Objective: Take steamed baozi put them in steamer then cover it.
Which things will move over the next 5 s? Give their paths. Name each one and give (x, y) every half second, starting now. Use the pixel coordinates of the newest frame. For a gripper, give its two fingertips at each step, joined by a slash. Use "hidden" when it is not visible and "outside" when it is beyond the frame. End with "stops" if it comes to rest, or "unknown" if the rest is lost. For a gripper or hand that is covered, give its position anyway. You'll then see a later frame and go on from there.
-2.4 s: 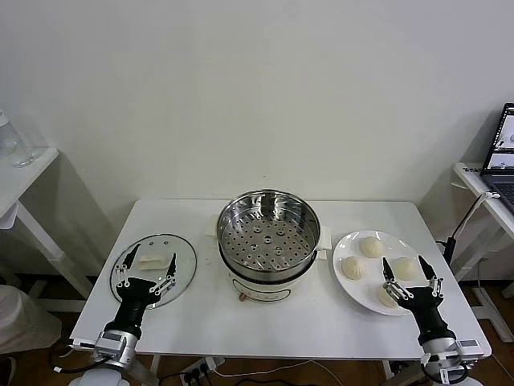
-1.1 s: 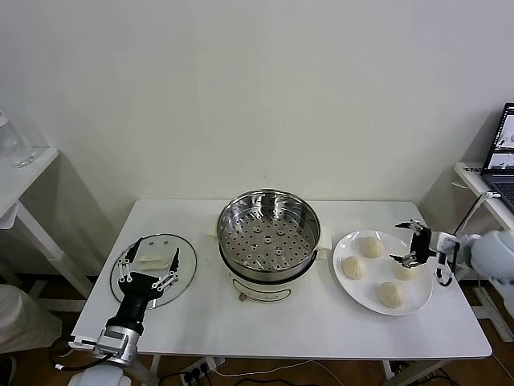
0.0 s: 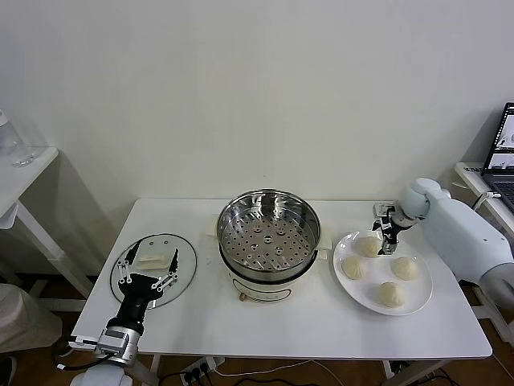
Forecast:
white baozi: (371, 247) (370, 247) (369, 246) (358, 233) (332, 202) (309, 189) (292, 202) (274, 215) (271, 218) stops
robot's right gripper: (377, 232)/(382, 256) (376, 236)/(381, 260) (373, 238)/(377, 258) (373, 220)/(379, 241) (332, 179)/(353, 195) (279, 186)/(304, 191) (267, 208)/(290, 210) (263, 214)/(289, 218) (269, 190)/(296, 203) (342, 200)/(359, 226) (367, 244)/(376, 271)

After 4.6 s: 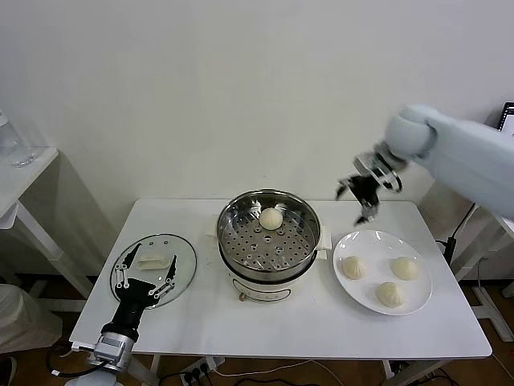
white baozi: (353, 267) (353, 267) (353, 267) (353, 267) (355, 266) (355, 259) (331, 234) (307, 215) (283, 222) (258, 229) (239, 235)
robot's right gripper: (352, 213)/(366, 240) (369, 246)/(376, 274) (364, 251)/(368, 278) (355, 254)/(359, 280) (355, 258)/(357, 279) (366, 247)/(369, 268) (348, 210)/(353, 234) (297, 205)/(300, 229) (250, 215)/(253, 237) (242, 223)/(243, 246) (279, 201)/(282, 228)

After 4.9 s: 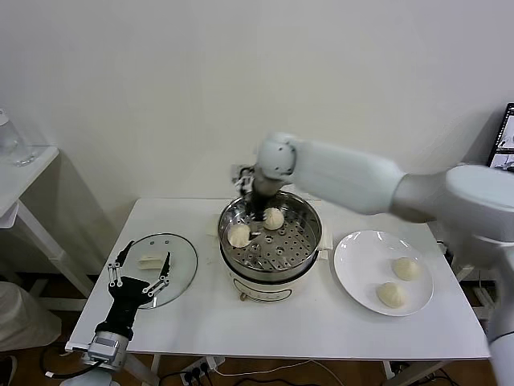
white baozi: (390, 294) (390, 294) (390, 294) (390, 294) (390, 294) (390, 293) (391, 287) (387, 258) (345, 219) (302, 203) (273, 236)
robot's right gripper: (263, 208)/(266, 234) (350, 212)/(358, 241) (398, 255)/(409, 284) (400, 270)/(409, 299) (391, 278)/(401, 306) (390, 282)/(400, 310) (392, 283)/(399, 306) (387, 234)/(396, 258) (342, 188)/(363, 209) (287, 201)/(313, 210) (261, 237)/(287, 241)

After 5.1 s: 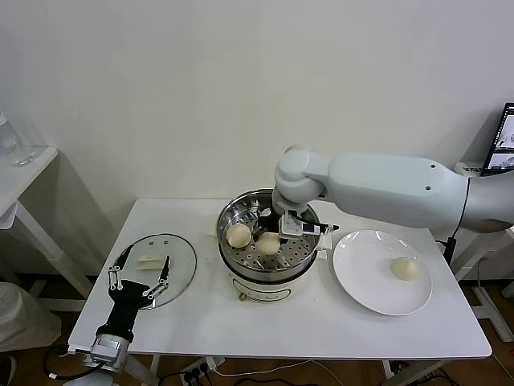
white baozi: (268, 243) (268, 259) stops
white baozi: (405, 268) (405, 268) (405, 268) (405, 268) (405, 268) (405, 268) (405, 268) (405, 266) (406, 265) (395, 233) (341, 221)
robot's left gripper: (130, 247)/(168, 258) (130, 248)/(167, 259) (131, 248)/(169, 260) (136, 248)/(173, 260) (141, 248)/(178, 260) (141, 249)/(178, 262) (141, 251)/(178, 264) (142, 252)/(178, 264) (143, 251)/(179, 264) (145, 249)/(181, 262) (144, 247)/(181, 260)
robot's right gripper: (259, 243)/(285, 247) (259, 259)/(284, 262) (261, 250)/(292, 256) (316, 209)/(341, 231) (393, 229)/(409, 257) (413, 249)/(424, 276) (409, 256)/(417, 283) (406, 258)/(414, 283) (408, 256)/(414, 278) (391, 223)/(398, 246) (339, 211)/(348, 236)

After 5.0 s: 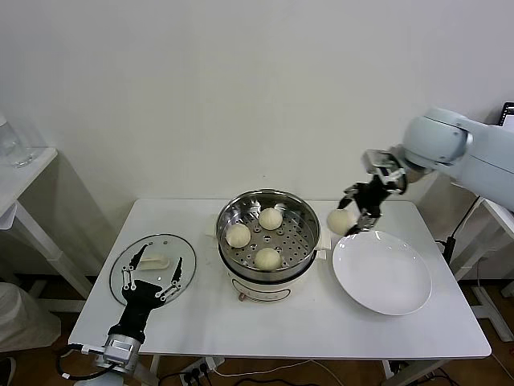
white baozi: (341, 221) (298, 220) (297, 233) (295, 240) stops
robot's left gripper: (144, 247)/(181, 260) (138, 246)/(175, 259) (137, 246)/(174, 258) (136, 246)/(173, 258) (136, 246)/(173, 258) (137, 243)/(175, 255) (132, 233)/(171, 245) (132, 229)/(171, 240) (135, 233)/(172, 246) (143, 249)/(163, 265) (147, 254)/(155, 271)
robot's right gripper: (339, 211)/(348, 236) (300, 212)/(309, 235) (298, 225)/(307, 247) (299, 231)/(308, 253) (297, 222)/(307, 247) (317, 205)/(323, 232) (336, 169)/(324, 197) (389, 165)/(357, 179) (414, 222)/(377, 223) (417, 245)/(380, 242) (420, 251)/(383, 247)

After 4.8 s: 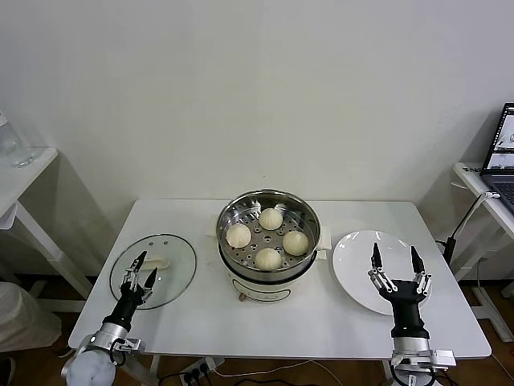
glass lid with cream handle: (153, 271) (153, 271) (153, 271) (153, 271) (150, 271) (135, 256) (143, 233) (182, 223) (229, 219) (253, 219) (267, 223)
robot's left gripper: (146, 253)/(158, 270) (145, 251)/(152, 268) (147, 242)/(153, 259) (153, 239)/(157, 252) (155, 248)/(156, 251) (141, 234)/(141, 236) (136, 204)/(137, 207) (183, 193)/(184, 196) (233, 188)/(233, 192) (259, 189)/(259, 193) (270, 192)/(270, 195)
robot's right gripper: (418, 250)/(381, 246) (420, 254)/(383, 250) (422, 257)/(384, 252) (422, 258)/(384, 254) (419, 258)/(382, 254) (420, 255)/(383, 251) (421, 253)/(385, 249) (427, 256)/(390, 251) (428, 259)/(390, 254) stops

